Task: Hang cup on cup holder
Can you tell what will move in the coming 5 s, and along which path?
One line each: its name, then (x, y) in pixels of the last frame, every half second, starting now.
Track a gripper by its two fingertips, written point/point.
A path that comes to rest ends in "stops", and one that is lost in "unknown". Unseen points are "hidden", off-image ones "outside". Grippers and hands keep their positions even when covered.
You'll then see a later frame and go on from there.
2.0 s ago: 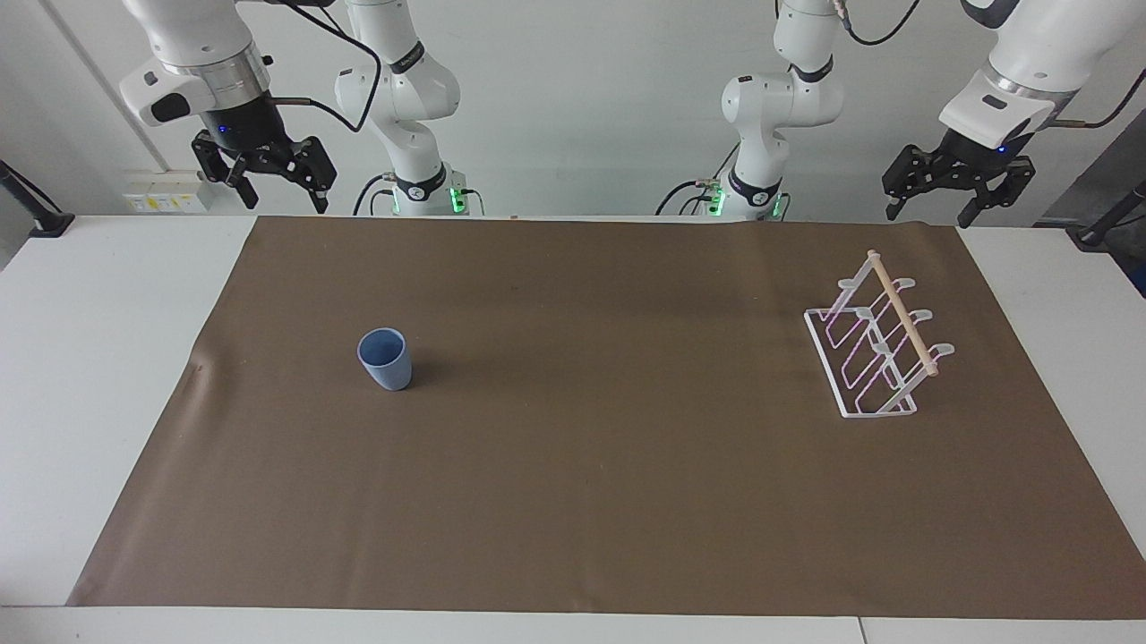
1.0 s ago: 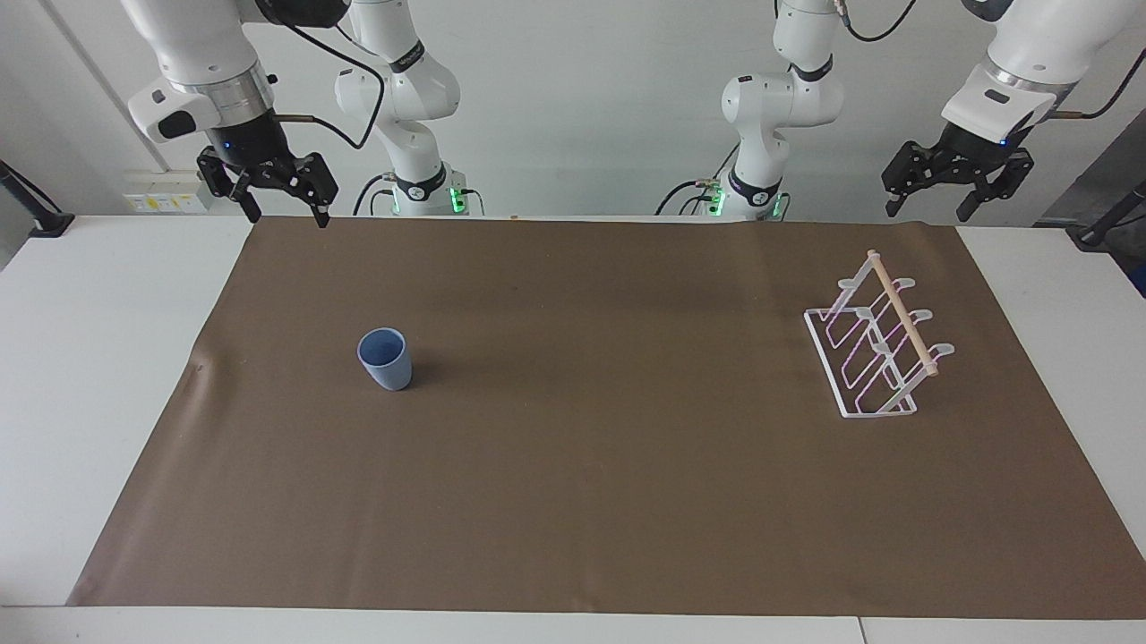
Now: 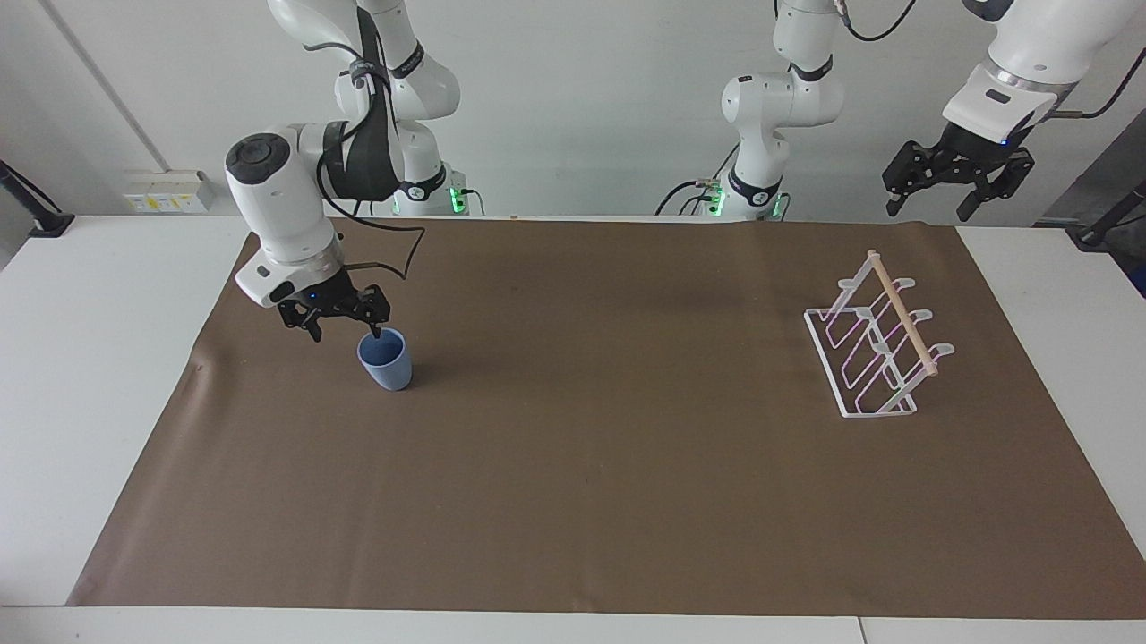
blue cup: (385, 360) (385, 360) (385, 360) (385, 361) (393, 343) (439, 302) (495, 265) (549, 241) (615, 220) (627, 222) (625, 222)
robot's left gripper: (895, 211)/(962, 214) (896, 211)/(962, 214) (896, 211)/(962, 214) (896, 210)/(962, 214) (894, 208)/(960, 211) (891, 204)/(957, 207) (873, 202)/(936, 210) (835, 206)/(897, 229) (782, 189)/(829, 230) (728, 171)/(753, 214) (704, 181)/(728, 225)
robot's right gripper: (321, 339)/(376, 336) (325, 362)/(378, 355) (338, 364)/(372, 358) (359, 362)/(362, 361) (365, 343)/(368, 342) (404, 305)/(407, 304) (463, 272)/(465, 270) (517, 246)/(518, 244) (589, 234)/(590, 233) stops

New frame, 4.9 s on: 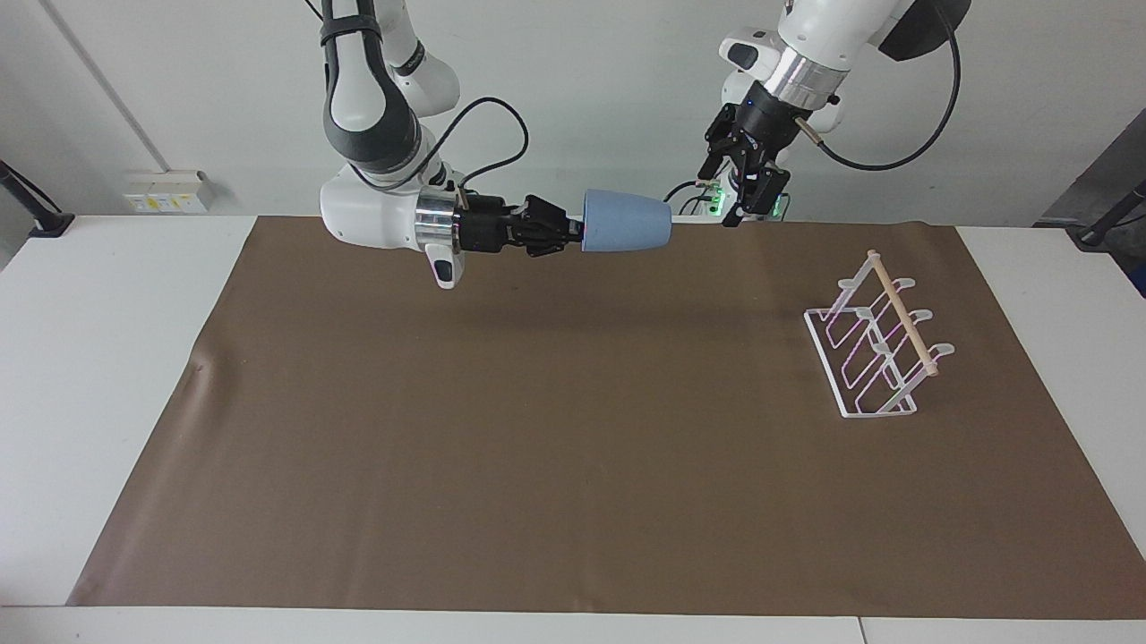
blue cup: (625, 222) (625, 222) (630, 222) (635, 220) (641, 215) (643, 210) (636, 206) (634, 202) (626, 202) (641, 210) (692, 226)
robot's left gripper: (706, 179)/(730, 223) (686, 179)/(713, 224) (650, 186)/(679, 231) (658, 200)/(688, 244) (643, 193)/(670, 238) (641, 191)/(667, 236) (633, 188)/(658, 232) (633, 194)/(652, 230) (624, 191)/(643, 227) (637, 199)/(658, 235) (693, 211)/(716, 244)
robot's right gripper: (598, 235)/(598, 233) (598, 235)/(598, 233) (604, 235)/(605, 233) (605, 235)/(605, 234) (617, 228)/(618, 226) (615, 227)/(616, 225) (610, 223)/(610, 221) (608, 221)/(608, 219) (605, 228)/(607, 218) (565, 256)/(576, 222) (479, 304)/(512, 276)

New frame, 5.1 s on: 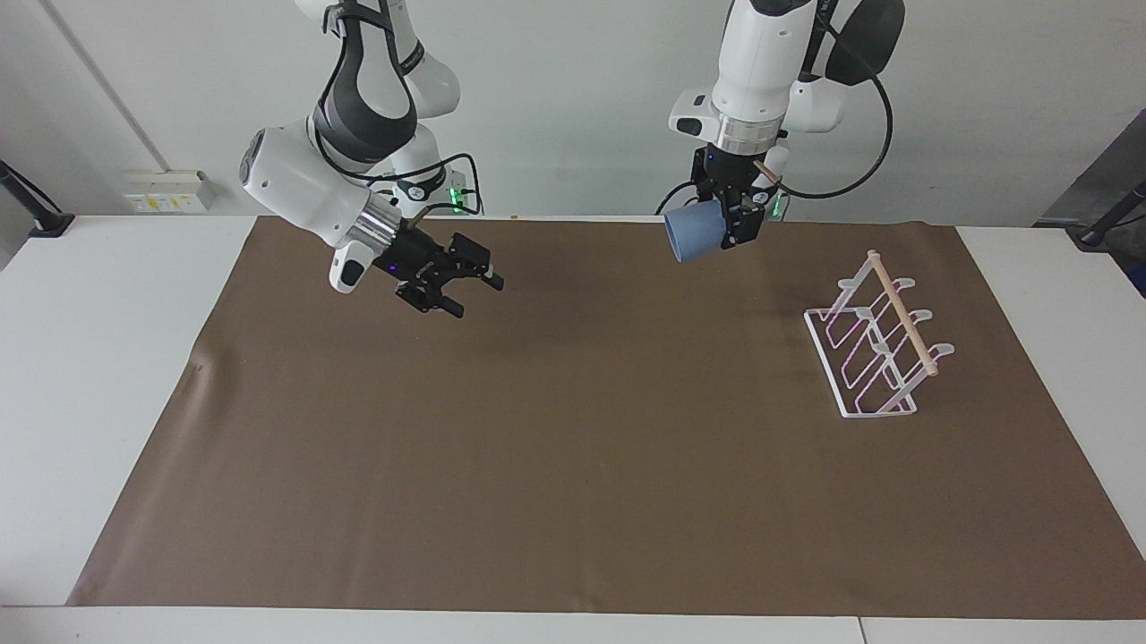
blue cup: (700, 229) (765, 249) (801, 270) (809, 276) (846, 291) (874, 311) (898, 329) (911, 340) (902, 338) stops
robot's left gripper: (703, 215)/(726, 246) (775, 234)/(802, 259) (810, 256)/(831, 280) (816, 260)/(838, 283) (856, 267)/(875, 292) (889, 295)/(904, 324) (920, 314)/(937, 343) (924, 321)/(941, 350) (917, 320)/(933, 349) stops
robot's right gripper: (466, 312)/(502, 286) (394, 336)/(445, 325) (310, 309)/(366, 309) (268, 250)/(327, 252) (262, 231)/(322, 234) stops

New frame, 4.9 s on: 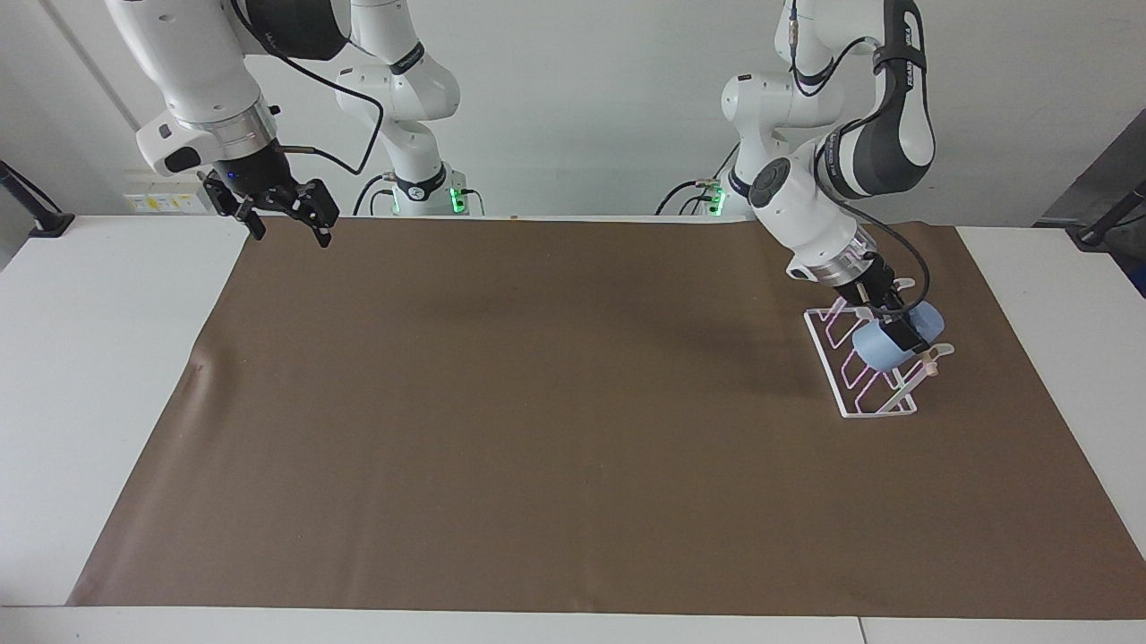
blue cup: (897, 336) (884, 343) (866, 361) (859, 365) stops
robot's left gripper: (912, 319)/(926, 349) (896, 324)/(908, 354) (893, 317)/(909, 353) (872, 287)/(907, 321) (858, 254)/(911, 280) (836, 239)/(897, 249) (853, 232)/(918, 238) (863, 230)/(929, 235) stops
robot's right gripper: (263, 236)/(324, 243) (264, 235)/(325, 242) (264, 235)/(325, 242) (264, 235)/(325, 242) (265, 235)/(325, 242) (265, 235)/(325, 242) (258, 230)/(320, 237) (261, 227)/(324, 234) (258, 210)/(321, 217) stops

